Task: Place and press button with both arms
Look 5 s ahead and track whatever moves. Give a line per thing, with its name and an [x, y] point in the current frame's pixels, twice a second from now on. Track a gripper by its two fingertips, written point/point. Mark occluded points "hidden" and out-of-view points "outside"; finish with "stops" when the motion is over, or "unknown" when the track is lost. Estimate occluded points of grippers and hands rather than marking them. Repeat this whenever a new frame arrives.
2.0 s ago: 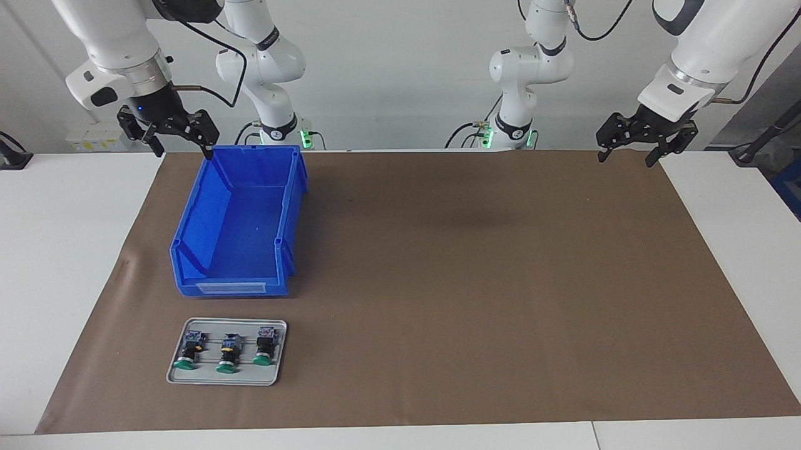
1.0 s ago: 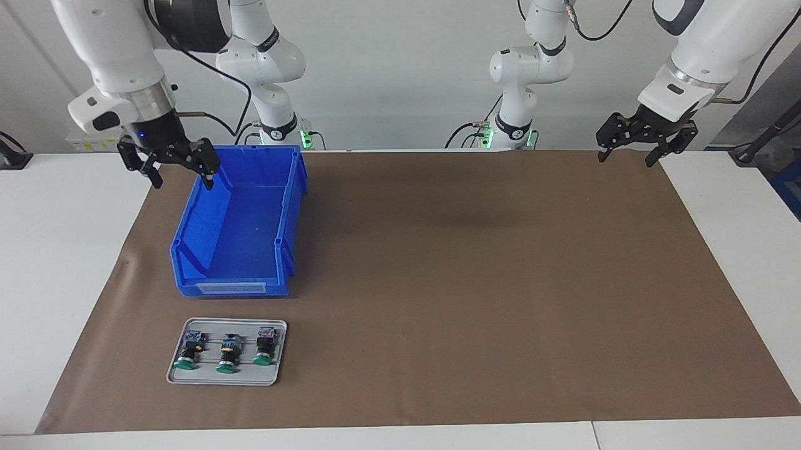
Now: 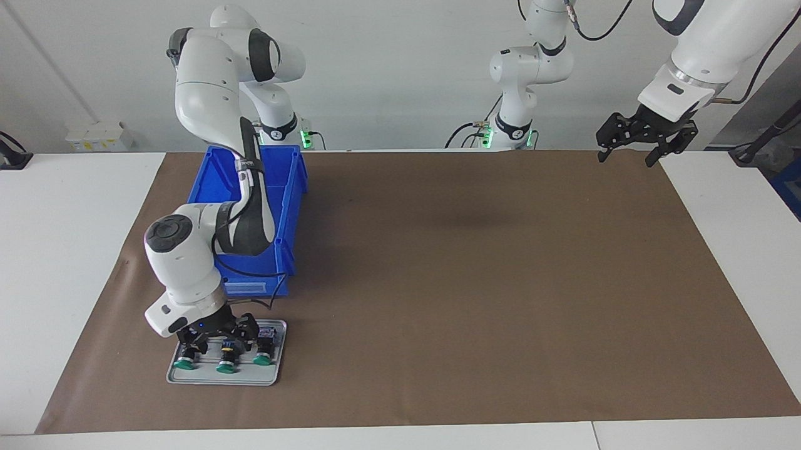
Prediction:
green-capped push button: [229, 352] [229, 352] [227, 353] [217, 343] [274, 299] [387, 256] [429, 256] [451, 255] stops
robot's left gripper: [604, 158]/[649, 162] [604, 158]/[649, 162] [604, 158]/[649, 162] [604, 158]/[649, 162] [604, 158]/[649, 162] [604, 158]/[649, 162] [604, 158]/[649, 162] [604, 158]/[649, 162] [604, 158]/[649, 162] [604, 163]/[649, 168] [573, 168]/[616, 185]
robot's right gripper: [206, 350]/[247, 347] [205, 354]/[245, 350] [221, 353]/[237, 352] [216, 338]/[230, 340] [273, 291]/[281, 300] [391, 253]/[394, 263] [447, 257]/[448, 266] [454, 253]/[456, 261] [456, 249]/[461, 266] [443, 238]/[454, 261] [340, 231]/[358, 254]

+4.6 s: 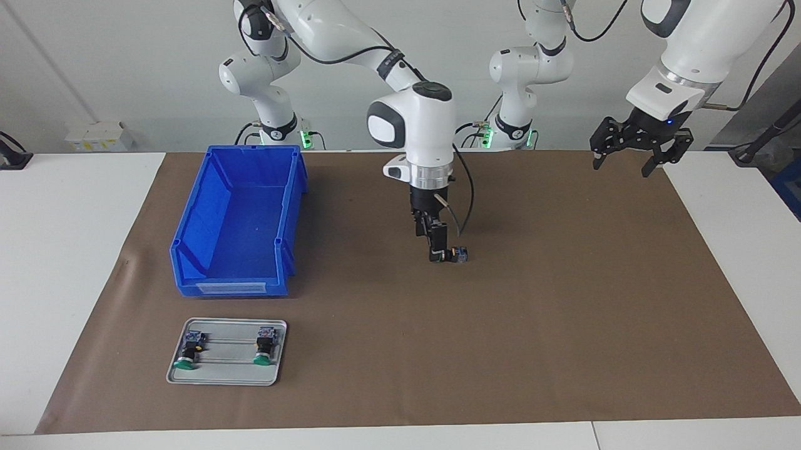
green-capped push button: [452, 255] [452, 255] [452, 255] [452, 255] [452, 255] [452, 255] [452, 255] [452, 255] [451, 255] [457, 258] [478, 262]
robot's left gripper: [599, 165]/[645, 172] [566, 167]/[607, 187] [530, 175]/[560, 203] [492, 199]/[506, 229] [462, 216]/[471, 244] [448, 230]/[456, 256] [437, 242]/[444, 267] [433, 245]/[439, 266] [435, 247]/[440, 266] [441, 254]/[445, 266] [468, 261]/[474, 273]
robot's right gripper: [423, 237]/[435, 260] [309, 230]/[331, 253] [194, 208]/[234, 220] [149, 157]/[194, 166] [155, 154]/[200, 157] [152, 150]/[195, 155] [147, 150]/[190, 155] [157, 150]/[201, 155] [166, 152]/[213, 156] stops

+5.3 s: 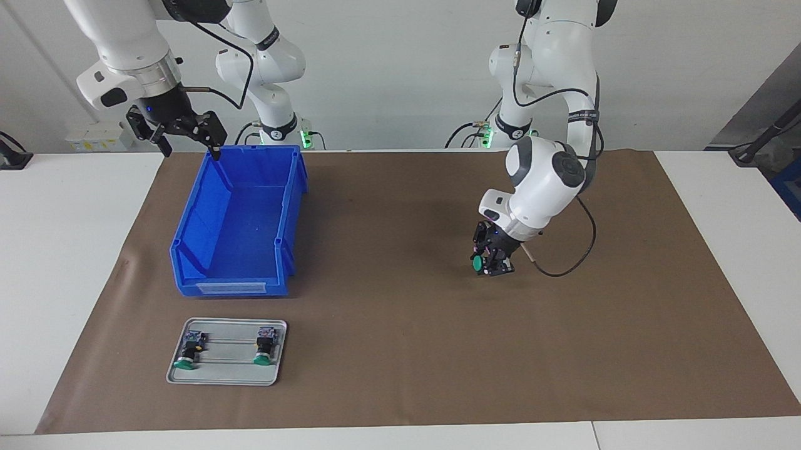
green-capped push button: [489, 264] [502, 264] [481, 249] [473, 236] [481, 227] [484, 224] stops
robot's left gripper: [474, 261]/[481, 274] [490, 261]/[498, 274] [468, 246]/[475, 259] [463, 229]/[469, 242] [478, 217]/[484, 229] [477, 215]/[483, 227] [480, 215]/[487, 227] [482, 210]/[493, 230] [482, 208]/[496, 232] [490, 206]/[503, 229] [519, 201]/[530, 225]

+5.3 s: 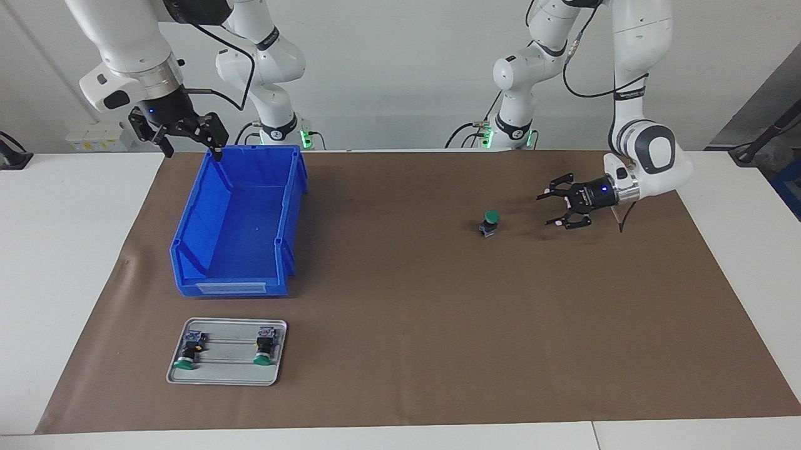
robot's left gripper: [538, 199]/[547, 223] [570, 203]/[571, 206] [561, 209]/[562, 210] [545, 210]/[545, 210] [508, 212]/[509, 212] [494, 218]/[494, 218] [495, 219]/[495, 219] [520, 204]/[531, 207] [572, 171]/[616, 177] [590, 162]/[637, 168] [598, 159]/[642, 164]
robot's right gripper: [172, 154]/[217, 158] [172, 154]/[217, 158] [172, 154]/[217, 158] [172, 154]/[217, 158] [172, 154]/[217, 158] [172, 154]/[217, 158] [172, 154]/[217, 158] [172, 154]/[217, 158] [224, 158]/[270, 158] [374, 189]/[415, 180] [453, 206]/[487, 195]

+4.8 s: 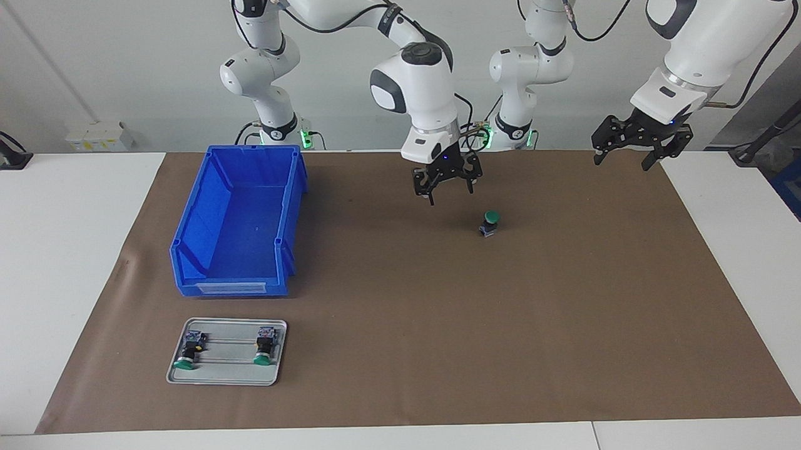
green-capped push button: [489, 224] [489, 224] [489, 224] [488, 223] [484, 223] [438, 221] [324, 216] [244, 229] [233, 241] [242, 249] [247, 253]
robot's right gripper: [434, 203]/[470, 193] [473, 211]/[506, 198] [478, 229]/[507, 214] [484, 230]/[501, 221] [483, 229]/[495, 223] [437, 226]/[453, 221] [313, 220]/[332, 216] [228, 236]/[247, 231] [227, 249]/[243, 244] [237, 256]/[252, 252] [241, 259]/[257, 254]

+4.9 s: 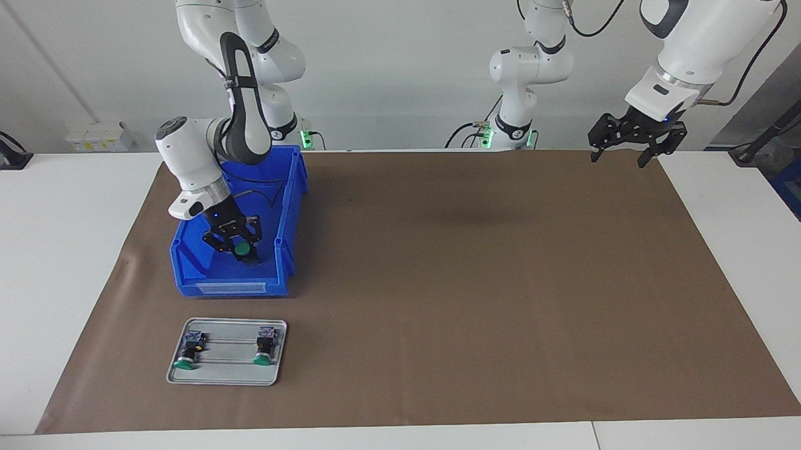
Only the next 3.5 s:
robot's right gripper: [241, 259]/[256, 254] [230, 260]/[263, 248] [217, 263]/[255, 251] [188, 232]/[233, 225] [164, 181]/[208, 184] [136, 147]/[179, 151] [132, 144]/[178, 146] [143, 151]/[191, 153]

